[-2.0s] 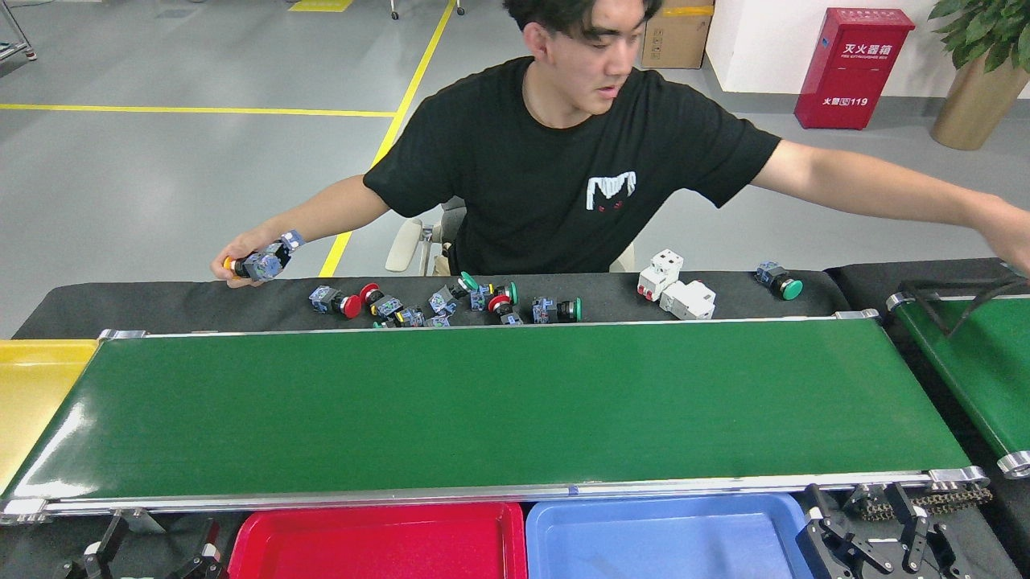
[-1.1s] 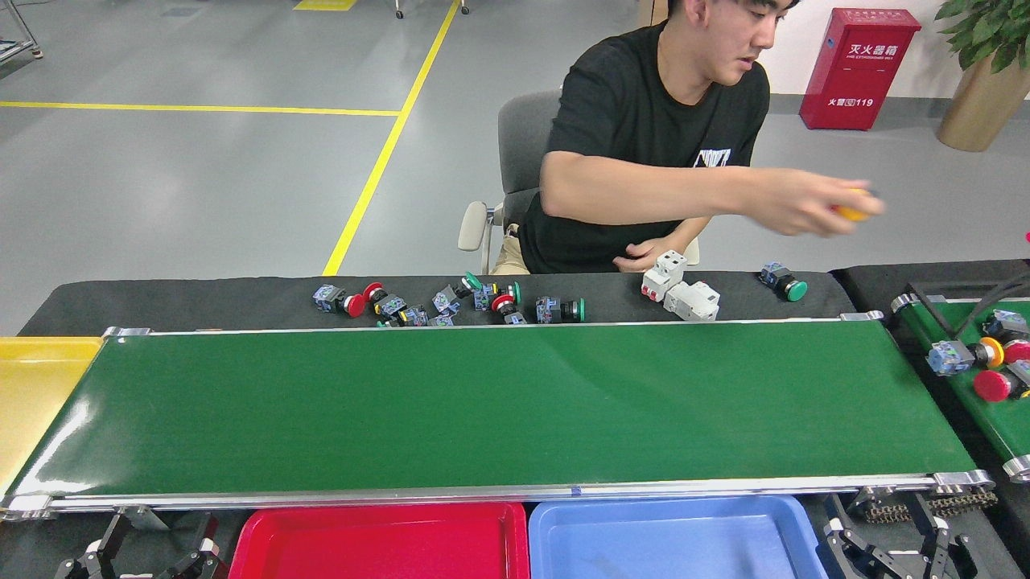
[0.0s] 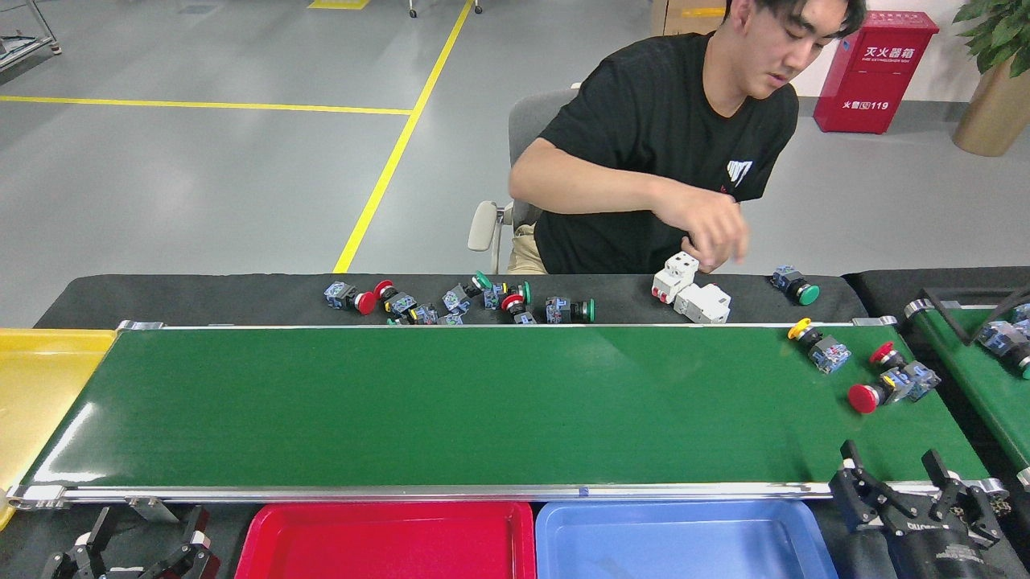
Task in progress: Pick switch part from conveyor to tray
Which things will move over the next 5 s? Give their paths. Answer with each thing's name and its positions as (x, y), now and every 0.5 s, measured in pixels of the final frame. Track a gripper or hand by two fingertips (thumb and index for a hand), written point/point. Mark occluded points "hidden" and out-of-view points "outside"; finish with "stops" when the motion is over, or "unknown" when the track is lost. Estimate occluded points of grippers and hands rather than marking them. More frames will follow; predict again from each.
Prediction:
yellow push button switch: (819, 346) (803, 351) (782, 353) (748, 351) (720, 352) (683, 350) (657, 349) (630, 349) (602, 349) (577, 347) (544, 345)
red push button switch: (880, 391) (862, 397) (840, 398) (776, 395) hidden hidden hidden hidden hidden hidden hidden
red push button switch: (904, 370) (888, 376) (868, 379) (840, 373) (812, 373) (774, 370) (746, 370) (719, 370) (690, 370) (662, 368) (628, 366)
green push button switch: (795, 286) (777, 298) (922, 416) (883, 415) (854, 416) (815, 413) (786, 413) (757, 413) (725, 413) (678, 432) (542, 534)
red push button switch: (1006, 344) (997, 377) (971, 412) (929, 430) (898, 434) (857, 430) (828, 431) (796, 431) (759, 422) (710, 435) (576, 516)
yellow push button switch: (1025, 326) (1017, 347) (1008, 376) (940, 398) (905, 404) (866, 401) (838, 401) (810, 401) (779, 398) (751, 395) (714, 393)
white circuit breaker: (674, 277) (687, 279) (695, 259) hidden (1001, 396) (964, 402) (933, 409) (903, 412) (873, 412) (845, 414) (807, 409)
white circuit breaker: (703, 304) (715, 306) (742, 296) (929, 214) (845, 248) (778, 271) (795, 267) hidden hidden hidden hidden
green push button switch: (507, 296) (517, 296) (526, 296) (525, 296) (530, 296) (530, 296) (662, 320) (1011, 354) hidden (988, 409) (931, 403)
red push button switch: (518, 312) (530, 310) (539, 312) (538, 311) (542, 310) (561, 312) (595, 314) hidden hidden hidden (984, 438)
green push button switch: (570, 310) (581, 310) (590, 312) (589, 312) (593, 312) (598, 313) (624, 312) hidden hidden hidden (1004, 400)
red push button switch: (349, 298) (362, 294) (372, 293) (370, 293) (376, 292) (370, 293) (373, 292) (379, 291) (382, 291) stops
red push button switch: (396, 299) (409, 298) (418, 296) (417, 296) (421, 295) (416, 296) (420, 296) (424, 294) stops
green push button switch: (467, 293) (477, 291) (486, 291) (485, 291) (489, 290) (490, 300) (497, 307) (501, 307) (505, 307) (511, 307) (500, 306)
green push button switch: (414, 318) (425, 315) (433, 314) (432, 314) (437, 314) (432, 315) (434, 314) (440, 313) stops
red push button switch: (451, 322) (462, 320) (470, 318) (469, 318) (473, 318) (469, 319) (471, 318) (477, 318) stops
human hand on the left: (689, 246)/(708, 269) (684, 258)/(674, 292) (692, 240)/(702, 265) outside (597, 265)/(566, 272) (596, 298)/(565, 305) (623, 312)/(597, 323) outside outside (713, 241)/(697, 256) (439, 274)/(384, 274)
human hand on the right: outside (732, 283)/(776, 311) (734, 281)/(764, 316) (897, 202)/(924, 238) (836, 232)/(855, 266) (779, 253)/(798, 289) (795, 251)/(816, 288) outside outside (849, 242)/(866, 244) (549, 255)/(548, 295)
robot's left gripper: (131, 515)/(211, 517) (147, 506)/(224, 511) (169, 494)/(243, 502) (168, 494)/(243, 503) (169, 494)/(243, 502) (159, 498)/(234, 507) (165, 494)/(239, 504) (165, 490)/(239, 500) (169, 484)/(243, 493) (176, 477)/(249, 489) (176, 475)/(249, 487)
robot's right gripper: (931, 451)/(852, 445) (899, 409)/(827, 399) (843, 395)/(830, 393) (794, 396)/(790, 396) (577, 521)/outside (783, 499)/(718, 513) (879, 486)/(802, 478) (817, 449)/(748, 450) (770, 416)/(708, 420) (708, 407)/(707, 407) (544, 526)/outside

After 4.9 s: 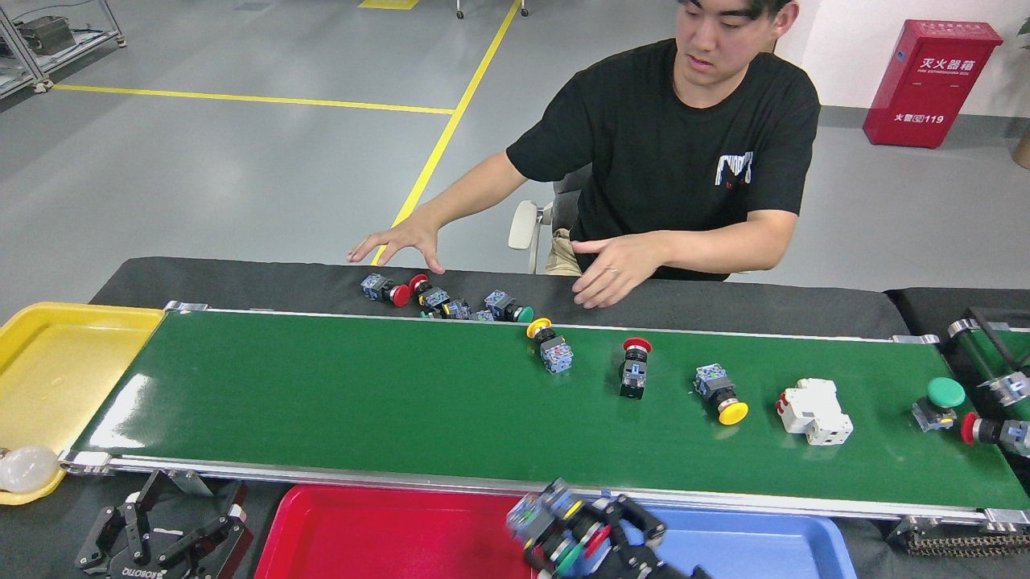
yellow push button switch: (550, 346) (517, 344) (479, 343) (445, 342) (416, 341) (379, 343) (342, 354) (360, 422) (418, 528) (433, 564) (435, 561)
red push button switch: (634, 367) (601, 365) (561, 363) (524, 362) (493, 360) (458, 356) (415, 358) (397, 360) (393, 362) (370, 360) (345, 358)
yellow push button switch: (721, 394) (685, 391) (644, 388) (606, 384) (574, 383) (535, 381) (492, 384) (460, 385) (439, 384) (413, 382) (387, 381)
white circuit breaker: (814, 410) (776, 407) (734, 402) (694, 399) (661, 396) (639, 396) (709, 490) (763, 554) (783, 567) stops
white circuit breaker: hidden (1022, 377) (961, 396) (913, 408) (878, 405) (834, 400) (787, 394) (755, 395) (737, 402) (710, 405) (679, 398)
green push button switch: (937, 404) (906, 400) (860, 392) (819, 387) (783, 386) (741, 381) (695, 378) (665, 379) (645, 383) (619, 384) (589, 382)
red push button switch: (998, 433) (926, 461) (881, 453) (840, 450) (802, 447) (759, 442) (713, 437) (680, 439) (656, 445) (628, 446) (603, 436)
green push button switch: (1014, 388) (961, 450) (915, 441) (873, 437) (836, 434) (793, 429) (746, 423) (714, 424) (693, 431) (664, 433) (634, 429)
green push button switch: hidden hidden hidden (1004, 377) (918, 423) (873, 416) (825, 408) (795, 409) (776, 416) (749, 419) (719, 418)
red push button switch: (386, 289) (395, 293) (434, 254) (553, 242) (837, 209) hidden hidden (932, 398) (906, 443) (879, 449) (849, 450)
red push button switch: (431, 293) (433, 294) (478, 293) (639, 260) (1017, 216) hidden hidden (947, 352) (913, 382) (889, 396) (859, 397)
green push button switch: (509, 306) (467, 305) (481, 288) (625, 243) (1022, 230) hidden hidden hidden hidden (984, 384) (900, 399)
green push button switch: (447, 310) (435, 310) hidden hidden hidden hidden hidden hidden hidden (1016, 352) (995, 372)
red push button switch: (483, 317) hidden hidden hidden hidden hidden hidden hidden hidden hidden (1014, 409)
human hand on the left: (439, 270)/(378, 265) (440, 287)/(410, 309) (457, 250)/(439, 275) (560, 233)/(558, 255) (835, 193)/(847, 227) outside outside (649, 253)/(650, 265) outside outside outside
human hand on the right: (573, 246)/(575, 289) (453, 291)/(437, 318) (483, 278)/(479, 308) (636, 241)/(640, 273) (995, 217)/(1022, 230) outside outside (726, 230)/(734, 244) outside outside outside
robot's left gripper: (176, 478)/(249, 490) (181, 473)/(253, 485) (381, 374)/(444, 399) (406, 351)/(465, 367) (400, 352)/(458, 364) (375, 357)/(432, 363) (331, 363)/(340, 362) (381, 421)/(387, 423) (384, 526)/outside (162, 502)/(239, 511) (267, 418)/(333, 435)
robot's right gripper: (569, 507)/(524, 570) (640, 471)/(583, 507) (814, 464)/(738, 456) (765, 420)/(696, 421) (703, 397)/(643, 404) (630, 389)/(628, 389) (675, 481)/(649, 512) (762, 481)/(708, 506) (756, 494)/(686, 503) (705, 461)/(637, 481) (677, 426)/(613, 446)

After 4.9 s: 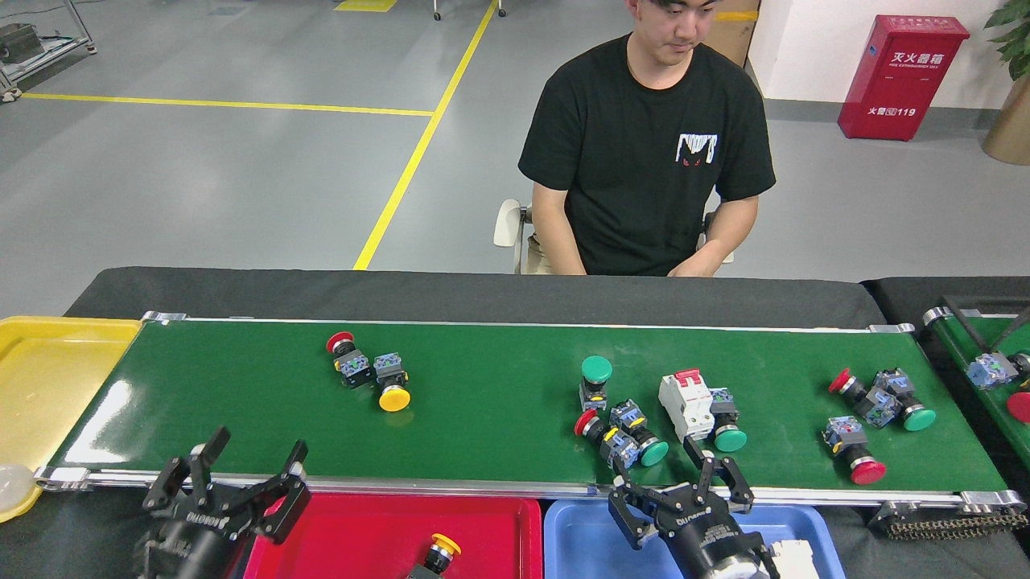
yellow push button switch: (435, 561) (436, 558) (428, 560) (422, 558) (424, 560) (425, 560) (425, 559) (422, 559) (408, 561) (398, 563) (408, 560)
red push button switch: (349, 359) (327, 356) (283, 359) (257, 357) (237, 357) (212, 355) (185, 353) (151, 354) (112, 358) (65, 373) (67, 368)
yellow push button switch: (391, 381) (367, 378) (323, 380) (317, 392) (321, 510) (338, 548) (339, 546) (336, 546) (329, 549) (333, 549) (345, 538)
white circuit breaker: (686, 404) (649, 376) (605, 373) (576, 373) (552, 374) (524, 373) (492, 372) (457, 372) (418, 372) (388, 370) (373, 367)
green push button switch: (594, 384) (565, 370) (524, 370) (496, 370) (471, 371) (445, 370) (414, 369) (378, 369) (340, 370) (317, 396) (348, 513)
red push button switch: (607, 441) (586, 415) (542, 423) (401, 552) hidden (306, 577) (306, 577) (301, 577) (294, 577) (297, 577) hidden
green push button switch: (639, 433) (614, 414) (574, 420) (484, 528) (482, 544) (484, 543) (484, 543) (481, 543) (476, 541) (480, 539) (490, 539)
green push button switch: (724, 418) (694, 418) (653, 415) (623, 415) (598, 417) (570, 416) (536, 414) (499, 413) (459, 413) (428, 412) (408, 408)
red push button switch: (855, 450) (823, 450) (775, 442) (744, 445) (719, 447) (690, 447) (665, 444) (580, 473) (459, 543) (455, 567) (465, 566)
red push button switch: (864, 397) (837, 397) (791, 393) (761, 392) (740, 396) (713, 397) (679, 394) (642, 392) (602, 390) (571, 389) (553, 389)
green push button switch: (904, 399) (879, 400) (830, 393) (801, 394) (779, 396) (752, 397) (719, 396) (682, 394) (641, 390) (609, 390) (591, 392)
green push button switch: (1003, 368) (964, 388) (922, 388) (893, 391) (874, 394) (847, 396) (814, 395) (776, 392) (734, 387) (704, 388) (687, 393)
red push button switch: (1025, 404) (966, 429) (915, 420) (887, 423) (864, 426) (837, 428) (801, 427) (762, 424) (720, 419) (687, 419) (668, 423)
robot's left gripper: (241, 433)/(310, 449) (334, 386)/(392, 401) (315, 388)/(349, 392) (330, 388)/(334, 389) (288, 504)/(344, 545) (195, 490)/(266, 501) (212, 450)/(281, 468) (330, 389)/(383, 415) (328, 369)/(376, 382) (331, 385)/(331, 385) (325, 483)/(372, 535)
robot's right gripper: (685, 439)/(620, 460) (608, 407)/(599, 410) (551, 420)/(547, 422) (492, 475)/(441, 538) (712, 483)/(639, 497) (771, 481)/(693, 478) (682, 431)/(643, 431) (610, 436)/(605, 437) (479, 503)/(418, 563) (689, 513)/(616, 526) (756, 441)/(680, 440)

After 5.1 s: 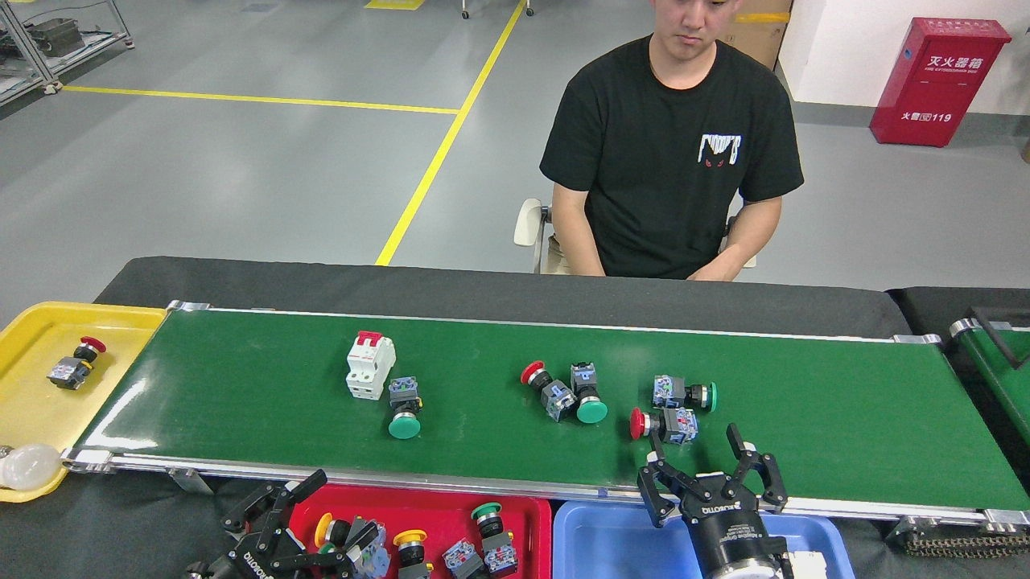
yellow push button switch: (412, 558) (416, 555) (419, 553) (409, 555) (390, 563) (393, 563) (391, 564) hidden (409, 560) (404, 561) (400, 562)
red push button switch: (76, 363) (79, 362) (87, 358) (71, 367) (35, 386) (40, 382) (34, 387) (48, 380) (62, 372) (57, 374) (50, 378)
yellow push button switch: (349, 534) (352, 531) (355, 527) (346, 532) (326, 543) (332, 542) (329, 545) (336, 542) stops
white circuit breaker: (800, 574) (801, 575) (803, 576) (792, 570) (772, 561) (778, 564) (775, 563) (783, 567) (792, 571) (788, 569) (782, 567)
white circuit breaker: (370, 365) (340, 362) (315, 357) (276, 360) (242, 361) (340, 389) (506, 483) (607, 546) (612, 561) (604, 562) (600, 560)
green push button switch: (364, 558) (366, 566) (369, 564) (361, 567) (343, 574) (347, 573) stops
green push button switch: (494, 539) (496, 538) (498, 535) (489, 536) (472, 538) (477, 538) (476, 541) (483, 541) stops
green push button switch: (404, 407) (373, 404) (345, 400) (303, 404) (260, 417) (255, 416) (225, 417) (209, 411) (189, 404) (153, 406) (114, 409)
red push button switch: (468, 565) (469, 564) (470, 561) (461, 562) (443, 567) (448, 568) (449, 569) hidden (465, 569) (461, 569) (457, 569)
red push button switch: (549, 389) (516, 387) (488, 384) (444, 384) (389, 388) (363, 387) (330, 390) (310, 386) (288, 381) (253, 381) (214, 382)
green push button switch: (587, 392) (555, 390) (526, 387) (483, 386) (428, 389) (401, 388) (367, 390) (347, 387) (325, 382) (290, 382) (251, 384)
green push button switch: (684, 394) (649, 385) (613, 364) (563, 352) (513, 352) (489, 353) (458, 353) (438, 352) (418, 350) (384, 350) (347, 351)
red push button switch: (663, 425) (628, 411) (597, 382) (558, 389) (462, 467) (406, 542) (414, 538) (426, 533) stops
robot's left gripper: (329, 484)/(375, 535) (214, 451)/(282, 463) (248, 384)/(307, 396) (253, 369)/(308, 376) (239, 370)/(243, 370) (336, 372)/(340, 373) (578, 524)/(599, 545) (521, 497)/(588, 539) (214, 471)/(288, 475) (239, 406)/(303, 410) (216, 394)/(279, 392)
robot's right gripper: (726, 427)/(655, 438) (688, 414)/(625, 434) (627, 370)/(606, 376) (599, 374)/(594, 376) (476, 464)/(425, 526) (561, 407)/(501, 453) (883, 464)/(799, 458) (903, 463)/(821, 460) (858, 465)/(782, 472) (850, 465)/(776, 474) (843, 465)/(769, 474)

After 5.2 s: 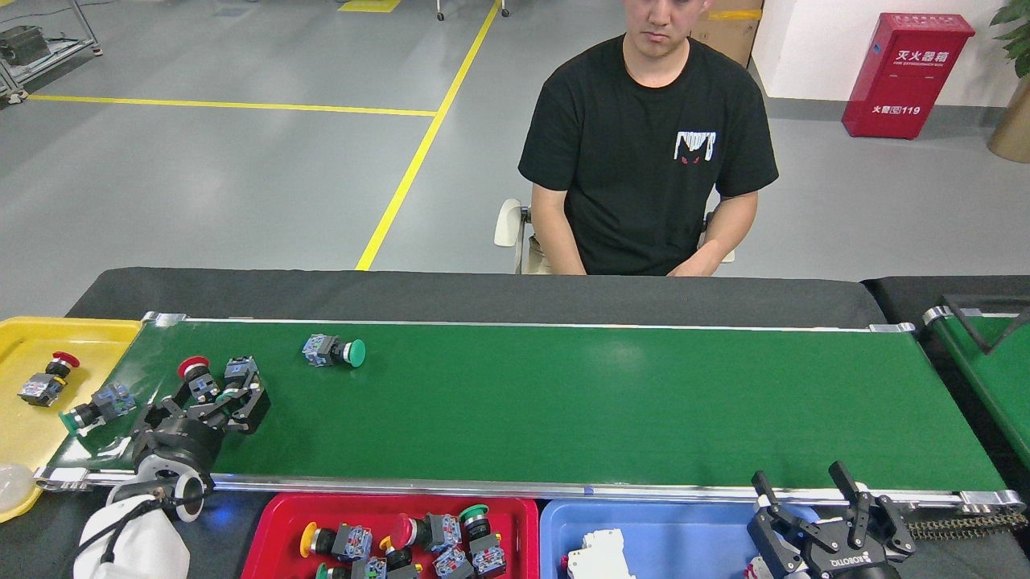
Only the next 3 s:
red push button switch: (48, 380) (41, 382) (54, 374) (58, 372) (51, 375) (36, 383) (13, 397)
yellow push button switch: (336, 542) (333, 543) (341, 540) (343, 539) (339, 541) (332, 545) (317, 553)
green push button switch: (100, 409) (59, 412) (42, 409) (42, 405) (37, 409) (24, 416) (5, 431)
red push button switch: (200, 383) (217, 370) (313, 444) (395, 543) (432, 540) (427, 544) (414, 547)
green push button switch: (237, 384) (241, 374) (286, 381) hidden hidden hidden hidden
green push button switch: (333, 351) (301, 351) (281, 348) (252, 346) (217, 348) (176, 352) (127, 365)
robot's left gripper: (201, 389)/(263, 382) (241, 369)/(250, 368) (370, 482)/(412, 526) (318, 482)/(373, 526) (186, 484)/(258, 492) (163, 500)/(237, 504) (135, 514)/(213, 514)
robot's right gripper: (837, 465)/(763, 476) (825, 466)/(753, 478) (830, 466)/(757, 478) (889, 474)/(810, 479) (933, 528)/(849, 526) stops

